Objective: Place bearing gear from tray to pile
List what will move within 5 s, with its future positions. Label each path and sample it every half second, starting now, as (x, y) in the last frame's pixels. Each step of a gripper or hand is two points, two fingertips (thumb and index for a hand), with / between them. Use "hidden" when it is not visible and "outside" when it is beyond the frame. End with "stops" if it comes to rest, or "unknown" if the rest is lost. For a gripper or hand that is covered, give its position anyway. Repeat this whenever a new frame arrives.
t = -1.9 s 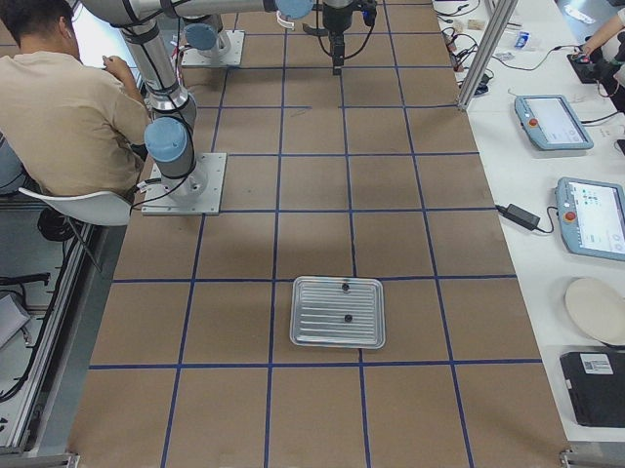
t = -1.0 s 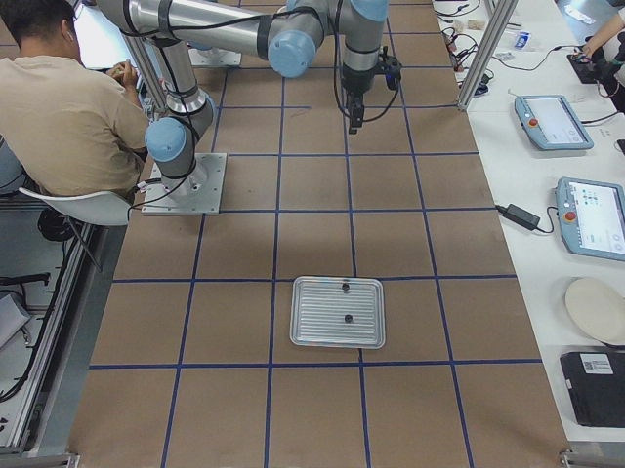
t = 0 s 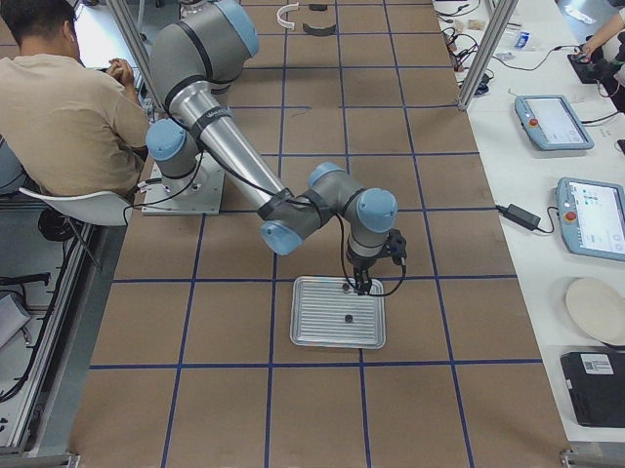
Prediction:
small black bearing gear: (349, 318) hidden hidden hidden hidden hidden hidden (390, 189) (362, 123) (345, 110) (328, 97)
robot's right gripper: (352, 261)/(358, 291) (343, 296)/(348, 323) (342, 305)/(349, 330) (345, 308)/(350, 332) (346, 311)/(351, 328) (349, 314)/(351, 322) (372, 268)/(375, 276) (389, 181)/(391, 187) (362, 119)/(362, 123) (328, 86)/(328, 90) (322, 82)/(322, 88)

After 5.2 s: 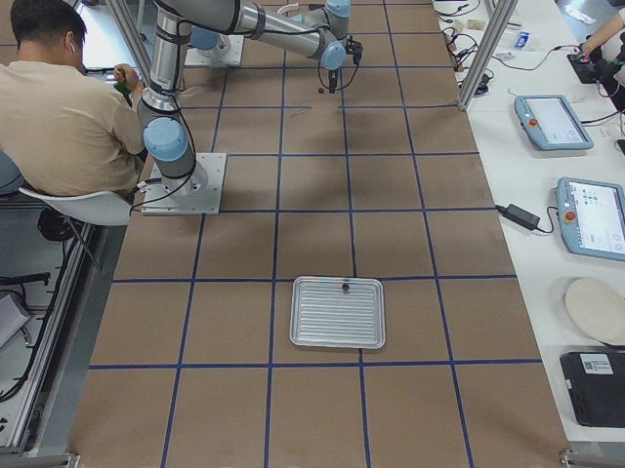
small black bearing gear: (320, 91) (320, 91) (320, 91) (320, 91) (320, 91) (320, 91) (321, 91) (324, 88) (337, 62) (348, 41) hidden
hand on the left: (117, 76)/(115, 68) (119, 75)/(117, 66) (120, 73)/(119, 65) (122, 73)/(120, 64) (122, 74)/(120, 66) (115, 75)/(113, 68) (117, 84)/(114, 77) (119, 92)/(114, 86) outside outside outside
robot's left gripper: outside outside/(330, 11) (329, 34)/(327, 48) (327, 57)/(325, 71) (328, 71)/(325, 84) (327, 77)/(324, 89) (324, 80)/(322, 91) (323, 85)/(322, 90) (333, 76)/(332, 79) (350, 29)/(349, 32) (337, 4)/(337, 7)
robot's right gripper: (333, 81)/(332, 93) (361, 111)/(366, 129) (363, 172)/(377, 193) (341, 238)/(360, 260) (337, 274)/(361, 290) (333, 282)/(355, 294) (333, 285)/(352, 296) (335, 286)/(352, 296) (336, 285)/(352, 296) stops

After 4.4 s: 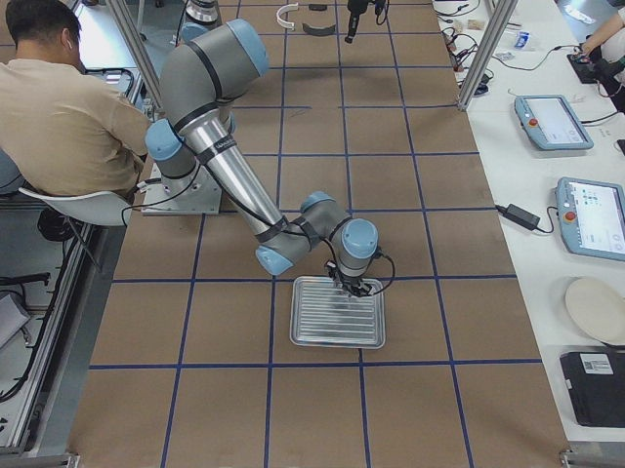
small black bearing gear: (348, 41) hidden hidden (322, 16) (321, 17) (319, 20) hidden hidden hidden hidden hidden
small black bearing gear: (345, 287) (345, 287) (345, 287) (352, 282) (368, 240) (384, 184) (357, 145) (330, 105) (317, 88) stops
robot's left gripper: (349, 36)/(349, 40) (340, 6)/(340, 9) (329, 2)/(329, 5) (325, 9)/(324, 12) (320, 13)/(320, 16) (320, 15)/(319, 17) (320, 13)/(320, 18) outside/(326, 10) outside (352, 4)/(352, 16) (345, 36)/(343, 50)
robot's right gripper: (337, 285)/(351, 295) (340, 286)/(349, 293) (341, 287)/(347, 291) (346, 282)/(351, 287) (368, 243)/(373, 249) (382, 179)/(385, 184) (360, 110)/(362, 115) (322, 79)/(323, 83) (318, 76)/(319, 83) (344, 63)/(345, 80) (345, 53)/(345, 72)

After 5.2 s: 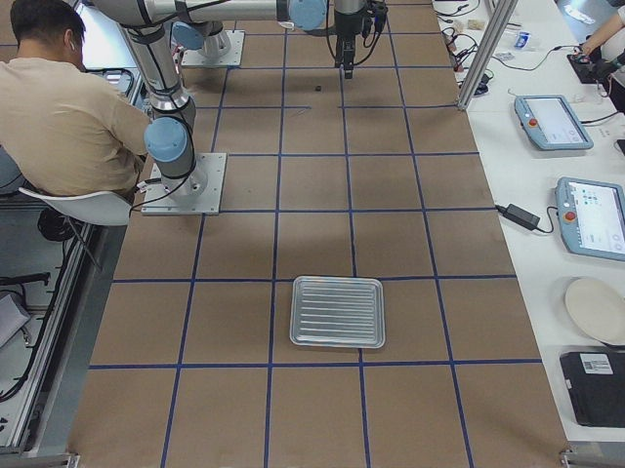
robot's left gripper: (338, 50)/(337, 64) (324, 66)/(322, 80) (321, 72)/(319, 85) (319, 75)/(317, 87) (317, 78)/(315, 88) (317, 80)/(315, 89) (321, 79)/(320, 83) (341, 44)/(341, 48) outside/(344, 2) outside outside/(322, 2)

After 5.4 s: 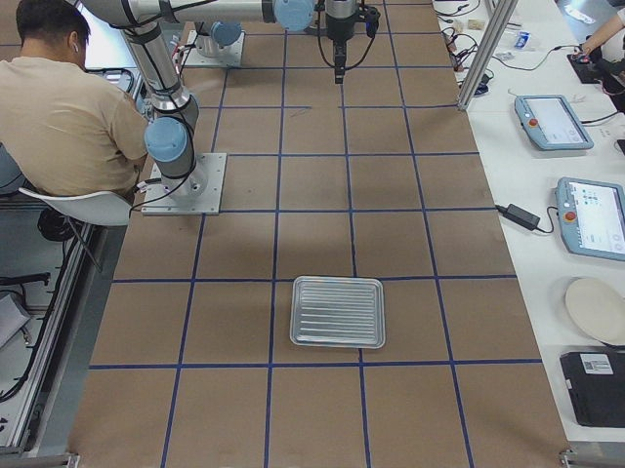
robot's left gripper: (317, 6)/(317, 8) (315, 10)/(315, 12) (315, 12)/(314, 14) (315, 11)/(314, 15) (320, 3)/(318, 10) outside outside outside outside stops

